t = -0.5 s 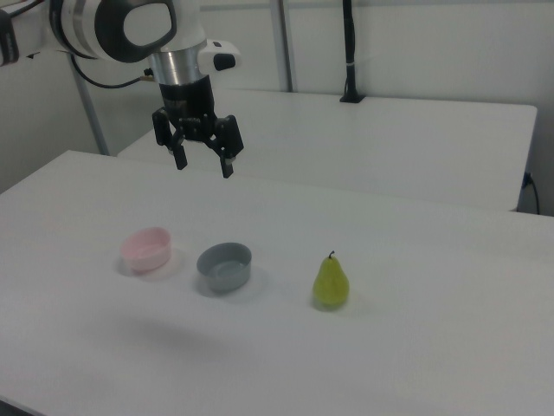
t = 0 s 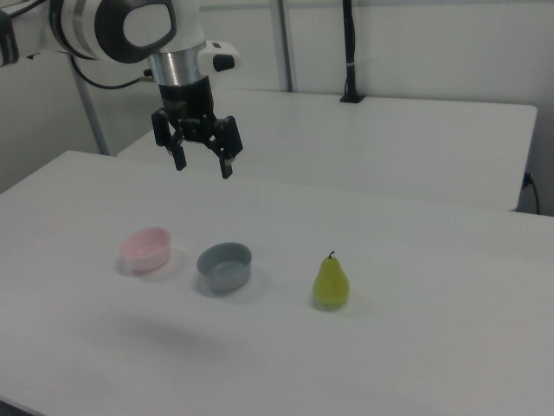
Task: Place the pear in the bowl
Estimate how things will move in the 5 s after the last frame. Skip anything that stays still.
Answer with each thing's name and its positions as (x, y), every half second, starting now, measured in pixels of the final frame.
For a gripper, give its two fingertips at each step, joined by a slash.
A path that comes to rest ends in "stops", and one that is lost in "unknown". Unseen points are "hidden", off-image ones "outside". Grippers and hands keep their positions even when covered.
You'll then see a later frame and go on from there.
green pear: (331, 282) (331, 282) (331, 282) (331, 282) (331, 282) (331, 282) (328, 273) (325, 259) (287, 223) (232, 176) (196, 174)
gripper: (227, 176)/(185, 169) (227, 176)/(185, 170) (258, 176)/(209, 178) (315, 202)/(269, 201) (341, 242)/(300, 235) (350, 268)/(311, 261) (346, 281)/(320, 277) (345, 272)/(320, 268) (306, 215)/(279, 211) (251, 175)/(225, 169) (187, 161)/(163, 155)

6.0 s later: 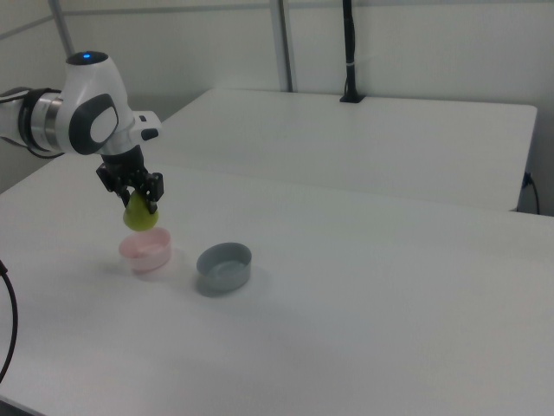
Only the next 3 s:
green pear: (140, 211) (143, 220) (145, 230) (147, 240) stops
gripper: (153, 210)/(131, 206) (155, 234)/(134, 230) (159, 240)/(134, 235) (159, 226)/(126, 221) (155, 195)/(120, 188) (159, 186)/(125, 175) (190, 178)/(150, 169)

